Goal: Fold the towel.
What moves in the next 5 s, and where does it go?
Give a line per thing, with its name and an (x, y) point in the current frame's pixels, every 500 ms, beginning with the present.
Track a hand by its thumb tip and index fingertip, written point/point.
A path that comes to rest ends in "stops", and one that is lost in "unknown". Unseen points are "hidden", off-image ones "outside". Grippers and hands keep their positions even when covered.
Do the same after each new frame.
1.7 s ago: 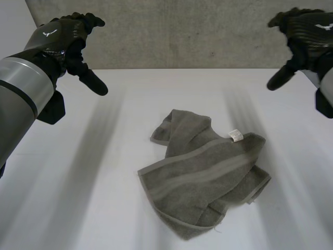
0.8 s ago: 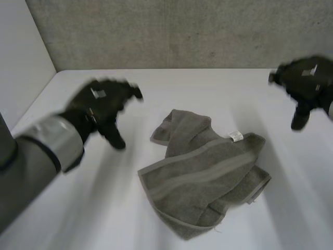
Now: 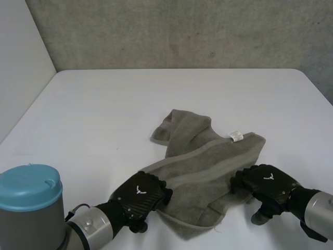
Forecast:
gray towel: (202, 171) (205, 162) (207, 153) (208, 121) (198, 99) (183, 128) (183, 127) (194, 124) (232, 116) (227, 119) (201, 115)
left robot hand: (144, 226)/(168, 201) (150, 193)/(168, 171) (156, 160)/(168, 142) (138, 99)/(145, 85) (105, 84)/(111, 72) (107, 157)/(115, 137) (117, 164)/(131, 129) (130, 170)/(147, 122) (152, 169)/(166, 130) (132, 138)/(140, 118) (86, 95)/(90, 84)
right robot hand: (255, 221)/(234, 190) (250, 189)/(234, 166) (245, 158)/(235, 143) (238, 104)/(229, 92) (223, 103)/(210, 82) (220, 169)/(206, 146) (242, 150)/(232, 133) (268, 119)/(261, 108) (299, 71)/(291, 62) (306, 76)/(299, 67) (294, 90)/(288, 81)

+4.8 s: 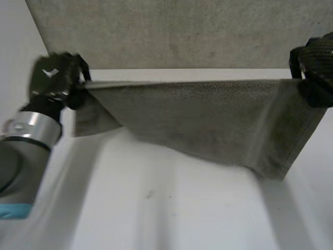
gray towel: (207, 119) (191, 109) (175, 99) (174, 108) (179, 125) (177, 127) (178, 128) (183, 120) (183, 144) (183, 145) (182, 138)
left robot hand: (83, 92)/(88, 82) (89, 98)/(94, 88) (95, 104)/(99, 95) (100, 124)/(104, 115) (104, 149)/(110, 139) (109, 152)/(116, 141) (104, 148)/(110, 139) (55, 110)/(62, 101) (75, 125)/(81, 117) (80, 137)/(86, 129) (77, 144)/(83, 136)
right robot hand: (304, 87)/(298, 78) (280, 95)/(274, 85) (256, 103)/(250, 93) (258, 125)/(251, 116) (273, 151)/(267, 143) (276, 149)/(271, 141) (284, 146)/(278, 138) (315, 106)/(309, 97) (298, 116)/(291, 109) (297, 127)/(289, 119) (302, 134)/(294, 125)

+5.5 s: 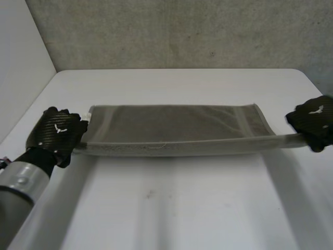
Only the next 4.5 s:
gray towel: (182, 132) (186, 144) (189, 133) (187, 137) (187, 137) (187, 137) (187, 137) (204, 139) (196, 141) (180, 142)
left robot hand: (73, 152)/(81, 143) (86, 145)/(94, 137) (108, 109)/(116, 96) (99, 120)/(112, 84) (95, 152)/(103, 101) (96, 153)/(102, 102) (95, 155)/(102, 103) stops
right robot hand: (308, 141)/(299, 132) (311, 130)/(302, 121) (278, 109)/(271, 95) (281, 121)/(268, 87) (293, 167)/(278, 129) (327, 160)/(320, 125) (297, 164)/(286, 136) (317, 148)/(311, 136) (253, 148)/(243, 132) (165, 152)/(148, 127)

